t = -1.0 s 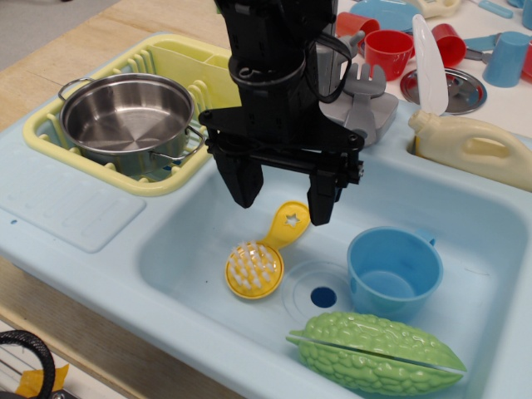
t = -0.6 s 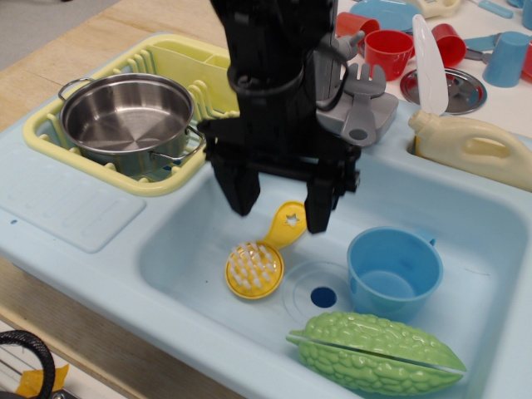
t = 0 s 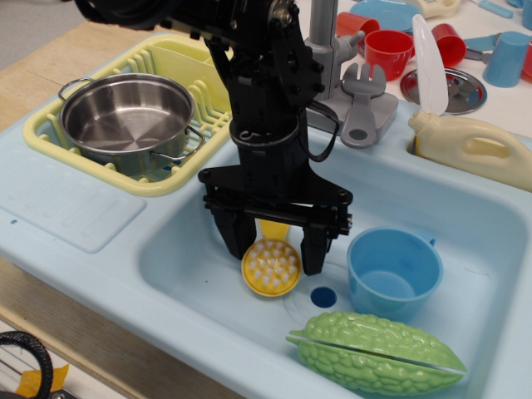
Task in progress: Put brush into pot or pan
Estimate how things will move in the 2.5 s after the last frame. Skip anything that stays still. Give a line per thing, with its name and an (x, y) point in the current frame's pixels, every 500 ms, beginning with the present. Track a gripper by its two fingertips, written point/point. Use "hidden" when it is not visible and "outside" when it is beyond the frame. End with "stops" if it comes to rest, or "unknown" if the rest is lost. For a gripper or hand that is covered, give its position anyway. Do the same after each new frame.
yellow dish brush: (272, 247) (278, 246) (261, 226) (231, 173) (187, 117) (144, 80)
black robot gripper: (240, 258)/(312, 273) (250, 260)/(311, 275) (231, 241)/(296, 257) (199, 191)/(271, 207) (157, 135)/(223, 149) (115, 96)/(176, 109)

